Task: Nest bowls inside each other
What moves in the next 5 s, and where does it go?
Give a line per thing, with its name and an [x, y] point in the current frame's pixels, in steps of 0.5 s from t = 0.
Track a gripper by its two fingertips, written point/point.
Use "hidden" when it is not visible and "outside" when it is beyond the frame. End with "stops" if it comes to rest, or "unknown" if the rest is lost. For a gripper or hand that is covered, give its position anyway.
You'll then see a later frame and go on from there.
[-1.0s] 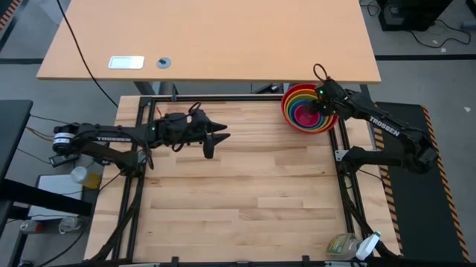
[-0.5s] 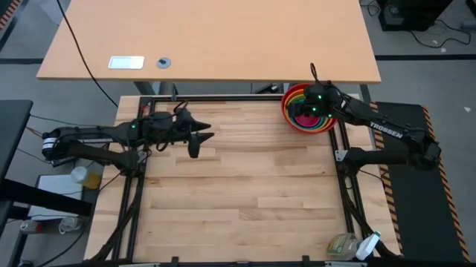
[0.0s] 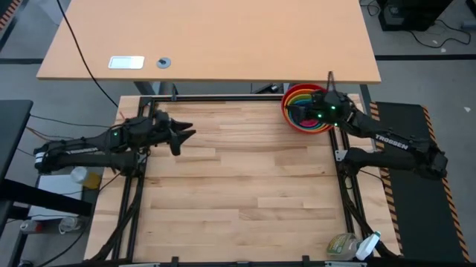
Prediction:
robot's left gripper: [193, 125]/[196, 131] [180, 123]/[183, 126] [182, 124]/[185, 126] [184, 129]/[186, 130] [183, 135]/[186, 136] stops
robot's right gripper: [285, 106]/[290, 105] [297, 108]/[299, 107] [300, 111]/[300, 110] [297, 119]/[296, 118] [295, 123]/[295, 121] [296, 122]/[295, 121] [295, 123]/[295, 122] [299, 142]/[298, 135] [298, 150]/[298, 144] stops

